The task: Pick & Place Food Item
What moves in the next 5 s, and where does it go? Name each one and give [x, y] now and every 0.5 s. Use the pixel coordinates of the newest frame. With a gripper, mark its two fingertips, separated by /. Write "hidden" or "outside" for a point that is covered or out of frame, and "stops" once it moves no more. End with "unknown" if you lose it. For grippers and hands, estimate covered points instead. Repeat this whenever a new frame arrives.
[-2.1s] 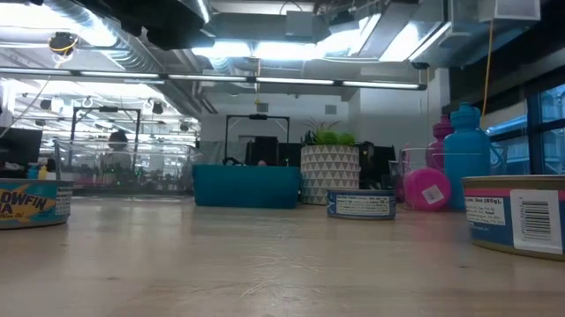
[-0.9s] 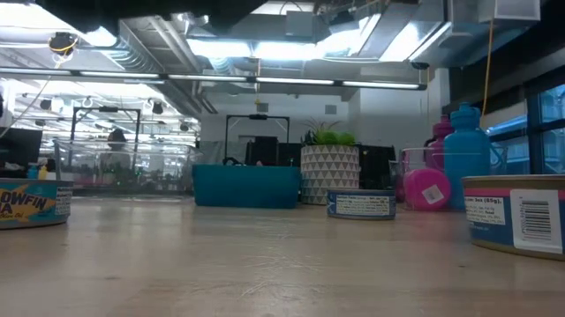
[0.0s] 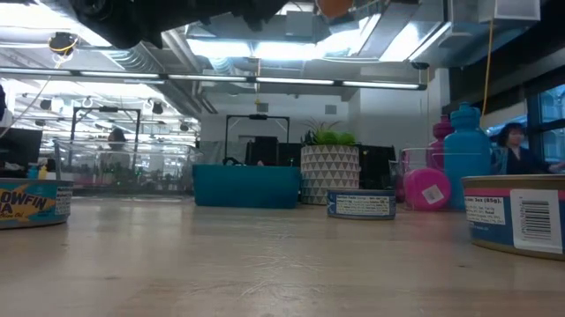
orange bagel: [334, 1] [331, 2] [329, 2] [327, 3] [324, 29] [292, 137] [213, 158] [133, 179] [102, 188] [102, 188] [108, 185]
robot's left gripper: outside outside outside outside outside [322, 14]/[324, 3] [241, 150]/[234, 151] [171, 141]/[158, 149] [124, 132]/[113, 131] [106, 163]/[95, 173] [106, 174]/[99, 182]
robot's right gripper: outside outside outside outside outside outside/[323, 18] [360, 91]/[365, 99] [358, 101]/[362, 110] [359, 101]/[361, 110] stops

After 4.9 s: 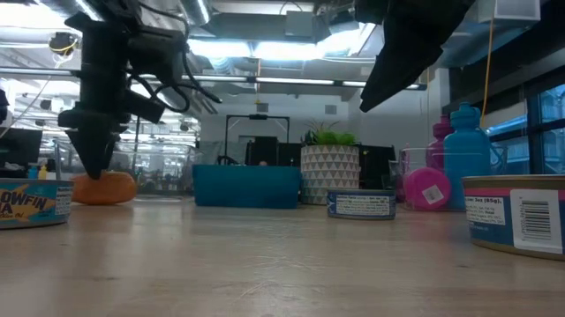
orange bagel: [102, 188] [130, 177] [157, 167] [173, 160] hidden hidden hidden hidden hidden hidden hidden
robot's left gripper: [106, 172]/[99, 181] [101, 184]/[95, 190] [105, 188]/[99, 191] [229, 123]/[228, 124] [243, 129]/[242, 133] [241, 89]/[229, 75] [124, 60]/[65, 33] [16, 175]/outside outside outside outside
robot's right gripper: [363, 101]/[363, 111] [363, 101]/[363, 111] [363, 101]/[363, 111] [363, 101]/[363, 111] [371, 100]/[369, 115] [381, 104]/[381, 121] [415, 70]/[404, 122] [429, 99]/[418, 146] stops

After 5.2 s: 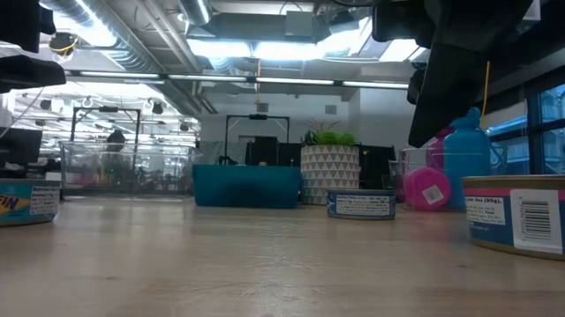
teal yellowfin tuna can: [10, 203] [13, 198] [32, 177] [37, 202] stops
robot's left gripper: outside outside outside [40, 102]/[39, 102] [3, 125]/outside [32, 142]/outside [52, 155]/outside [111, 113]/[79, 105] [113, 120]/[89, 104] [107, 125]/[77, 116] [96, 121]/[40, 117]
robot's right gripper: [428, 99]/[415, 145] [428, 99]/[415, 145] [428, 99]/[415, 145] [425, 101]/[413, 145] [413, 106]/[401, 143] [415, 109]/[396, 141] [415, 111]/[395, 141] [420, 115]/[397, 143] [428, 122]/[403, 147] [429, 123]/[404, 147] [414, 120]/[394, 144]

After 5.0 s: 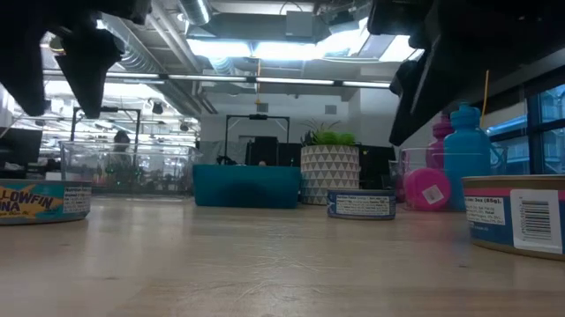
robot's left gripper: [96, 121]/[40, 117] [88, 117]/[16, 112] [86, 115]/[12, 107] [83, 112]/[4, 104] [84, 111]/[5, 102] [85, 111]/[5, 102] [87, 111]/[9, 102] [85, 108]/[5, 96] [87, 107]/[7, 95] [90, 107]/[14, 96] [91, 106]/[15, 96]
robot's right gripper: [414, 120]/[394, 144] [392, 115]/[381, 142] [392, 115]/[381, 142] [387, 115]/[380, 142] stops

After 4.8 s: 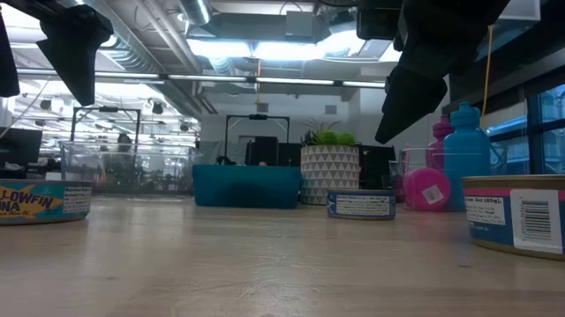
blue tuna can: [361, 204] [361, 204] [361, 204] [361, 204] [361, 204] [361, 204] [361, 204] [361, 204] [361, 204] [346, 204] [332, 204]
robot's left gripper: [91, 106]/[15, 96] [91, 106]/[16, 96] [93, 103]/[17, 94] [74, 97]/outside outside outside [126, 111]/[132, 122] [260, 163]/[273, 168] [299, 209]/[308, 217] [311, 193]/[322, 203] [302, 211]/[317, 225]
robot's right gripper: [386, 115]/[380, 142] [386, 115]/[380, 142] [382, 116]/[379, 142] [377, 116]/[377, 141] [323, 77]/[332, 115] [256, 127]/[270, 159] [351, 185]/[366, 177] [426, 188]/[442, 165] [431, 221]/[433, 194] [383, 219]/[391, 197] [355, 202]/[367, 188]

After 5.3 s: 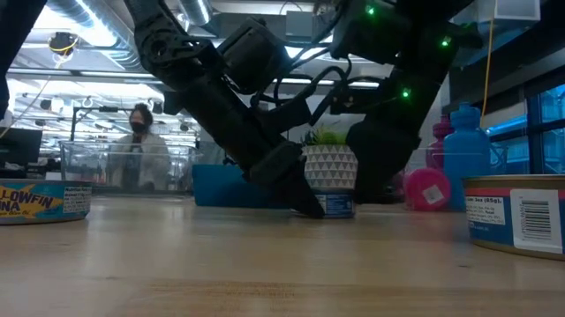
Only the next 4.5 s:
blue tuna can: [323, 203] [332, 203] [341, 203] [339, 203] [325, 201] [313, 201] [329, 203] [335, 205] [326, 205] [305, 204]
robot's left gripper: [304, 213]/[321, 229] [310, 205]/[328, 222] [309, 204]/[328, 221] [302, 195]/[327, 213] [303, 185]/[325, 209] [309, 204]/[330, 227] [315, 220]/[337, 239] [312, 220]/[335, 247] [310, 217]/[333, 245] [279, 168]/[308, 205]
robot's right gripper: [354, 202]/[366, 187] [334, 195]/[346, 185] [376, 203]/[389, 187] [374, 216]/[387, 199] [354, 214]/[369, 200] [335, 186]/[353, 174] [335, 182]/[356, 169] [348, 200]/[367, 193] [342, 199]/[359, 198] [323, 180]/[341, 183]

